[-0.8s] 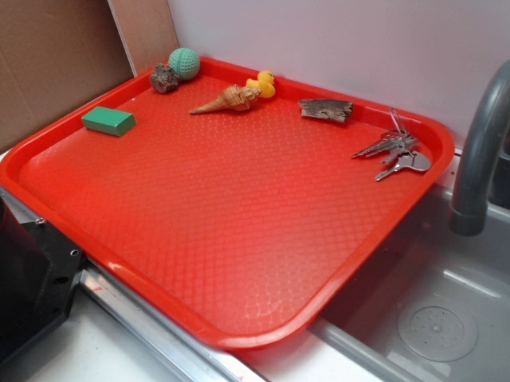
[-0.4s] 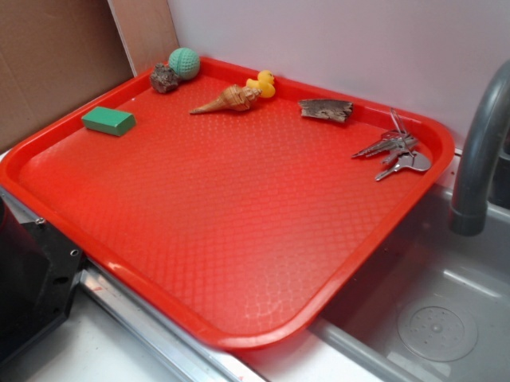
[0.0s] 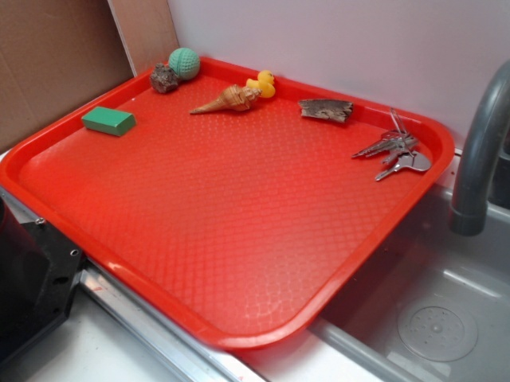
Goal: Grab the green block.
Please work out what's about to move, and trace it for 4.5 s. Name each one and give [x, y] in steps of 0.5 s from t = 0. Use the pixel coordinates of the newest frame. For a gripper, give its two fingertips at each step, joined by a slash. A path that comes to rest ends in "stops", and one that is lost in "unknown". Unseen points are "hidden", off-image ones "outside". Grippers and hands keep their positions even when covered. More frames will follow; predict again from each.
green rectangular block: [108, 121] [108, 121] [108, 121] [108, 121] [108, 121] [107, 123] [100, 128] [90, 100] [79, 50] [70, 10]
robot's right gripper: outside outside [52, 10]/[77, 39] [98, 47]/[98, 79] [108, 73]/[98, 101] [123, 117]/[109, 146] [116, 123]/[105, 150] [111, 127]/[105, 150] [91, 64]/[114, 87] outside/[114, 7]

